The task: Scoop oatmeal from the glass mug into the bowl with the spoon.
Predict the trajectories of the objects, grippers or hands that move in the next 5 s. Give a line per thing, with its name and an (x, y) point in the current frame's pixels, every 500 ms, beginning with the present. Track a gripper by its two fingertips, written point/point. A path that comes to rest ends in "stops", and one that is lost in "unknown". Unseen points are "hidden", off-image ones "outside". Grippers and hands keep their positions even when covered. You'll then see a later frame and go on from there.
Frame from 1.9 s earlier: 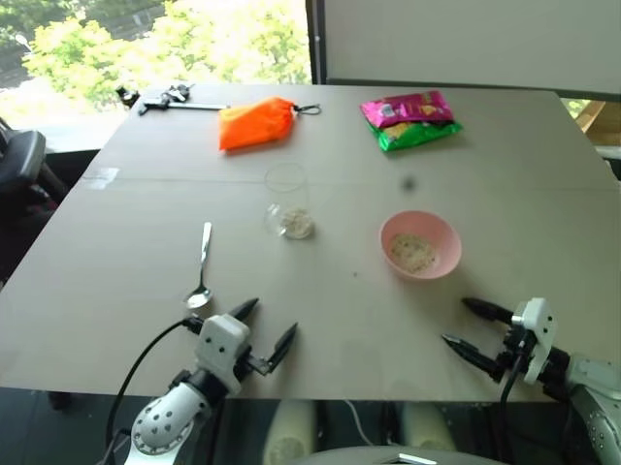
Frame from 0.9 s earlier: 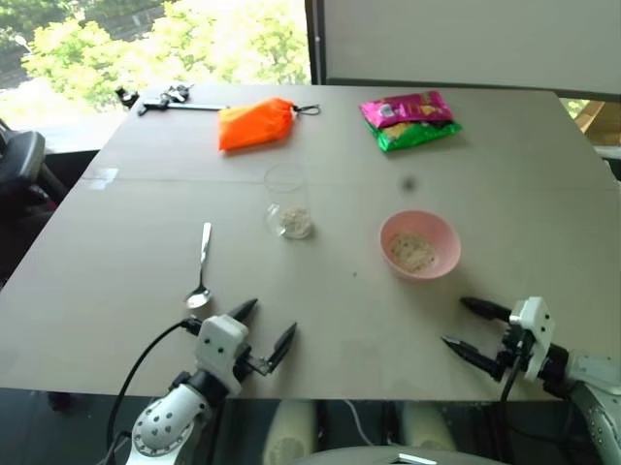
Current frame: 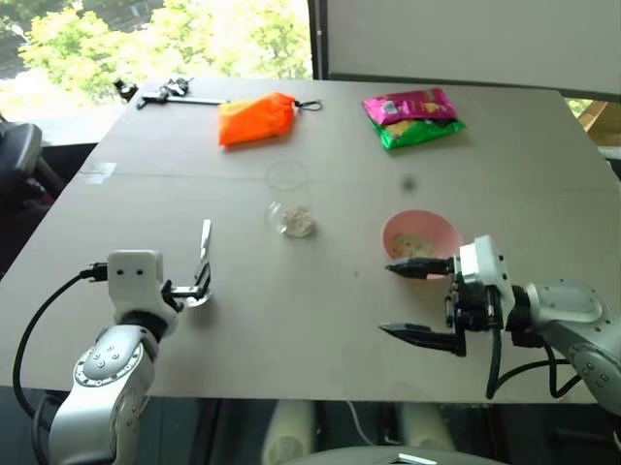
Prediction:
metal spoon: (201, 269) (195, 269) (203, 273) (265, 289) (307, 301) (312, 302) (312, 301) (312, 298) (311, 294) (312, 286) (329, 260)
left gripper: (146, 261)/(209, 262) (172, 269)/(200, 269) (200, 278)/(205, 279) (257, 293)/(263, 296) (298, 304)/(303, 308) (305, 304)/(310, 308) (306, 302)/(311, 306) (306, 299)/(311, 303) (304, 295)/(309, 299) (296, 284)/(305, 290) (261, 244)/(290, 255)
right gripper: (378, 326)/(384, 267) (380, 331)/(386, 272) (376, 329)/(384, 272) (350, 304)/(366, 268) (327, 275)/(350, 258) (323, 257)/(337, 251) (323, 259)/(329, 257) (319, 259)/(326, 257) (317, 253)/(323, 252) (318, 243)/(324, 242) (339, 221)/(345, 220)

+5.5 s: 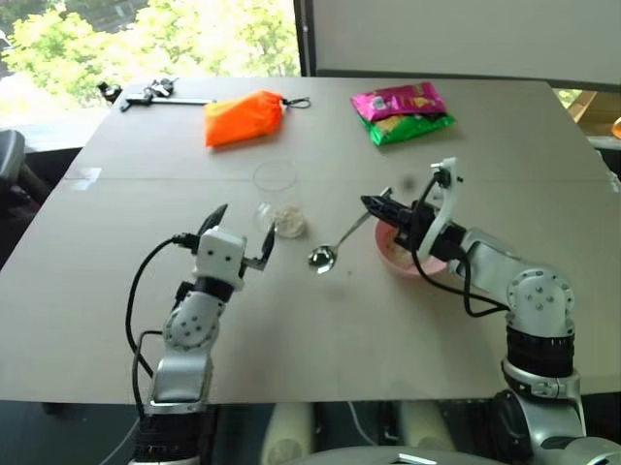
metal spoon: (346, 234) (349, 234) (351, 235) (352, 237) (355, 193) (337, 130) (332, 176) (332, 200) (344, 180) (353, 169) (355, 171)
glass mug with oatmeal: (280, 201) (274, 202) (269, 203) (265, 205) (271, 201) (278, 198) (311, 203) (325, 205) (330, 205) stops
left gripper: (227, 203)/(275, 221) (208, 189)/(259, 205) (206, 185)/(249, 199) (220, 186)/(242, 196) (231, 178)/(241, 184) (239, 173)/(245, 177) (279, 176)/(286, 180) (299, 174)/(305, 179) (304, 174)/(309, 178) stops
right gripper: (360, 198)/(366, 197) (364, 197)/(370, 197) (365, 199)/(371, 198) (365, 201)/(371, 200) (369, 152)/(375, 151) (350, 81)/(356, 80) (329, 134)/(335, 131) (331, 163)/(336, 160) (346, 140)/(351, 138) (356, 129)/(361, 127) (363, 133)/(369, 131)

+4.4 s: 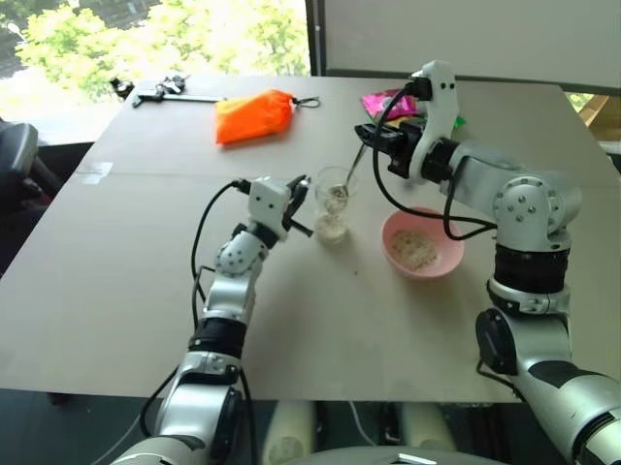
metal spoon: (352, 169) (355, 171) (362, 170) (375, 161) (388, 155) (423, 166) (452, 185) (447, 195) (438, 148) (402, 138) (348, 183)
glass mug with oatmeal: (331, 204) (333, 204) (335, 203) (338, 203) (342, 204) (346, 205) (350, 206) (351, 206) (352, 207) (348, 207) (329, 205)
left gripper: (306, 174)/(310, 179) (307, 174)/(312, 179) (310, 174)/(314, 178) (313, 172)/(318, 177) (315, 174)/(320, 178) (321, 174)/(326, 179) (324, 174)/(329, 179) (326, 174)/(331, 179) (326, 175)/(331, 179) (323, 175)/(327, 179) (302, 174)/(307, 178)
right gripper: (354, 128)/(360, 126) (361, 132)/(367, 130) (377, 134)/(382, 132) (398, 125)/(403, 122) (414, 119)/(419, 116) (454, 134)/(459, 131) (479, 158)/(485, 155) (451, 161)/(457, 158) (448, 105)/(454, 102) (415, 91)/(421, 89) (411, 74)/(420, 70)

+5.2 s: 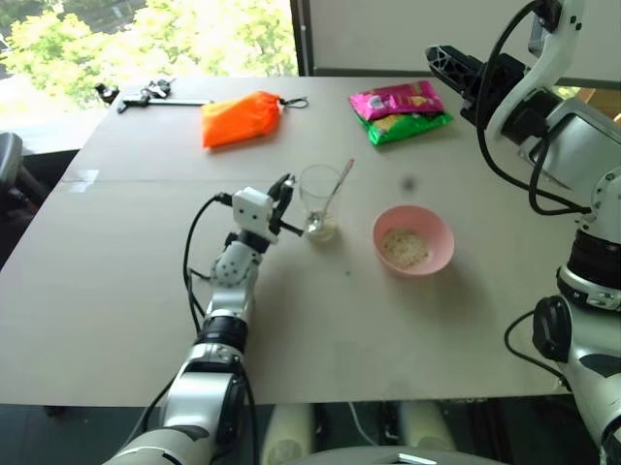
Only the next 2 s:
metal spoon: (326, 203) (312, 200) (319, 201) stops
glass mug with oatmeal: (317, 204) (304, 205) stops
left gripper: (289, 173)/(295, 178) (267, 182)/(285, 197) (244, 214)/(268, 225) (253, 282)/(281, 300) (249, 299)/(287, 325)
right gripper: (426, 51)/(436, 46) (445, 142)/(453, 139) (436, 200)/(451, 197) (440, 305)/(457, 290) (447, 316)/(469, 293)

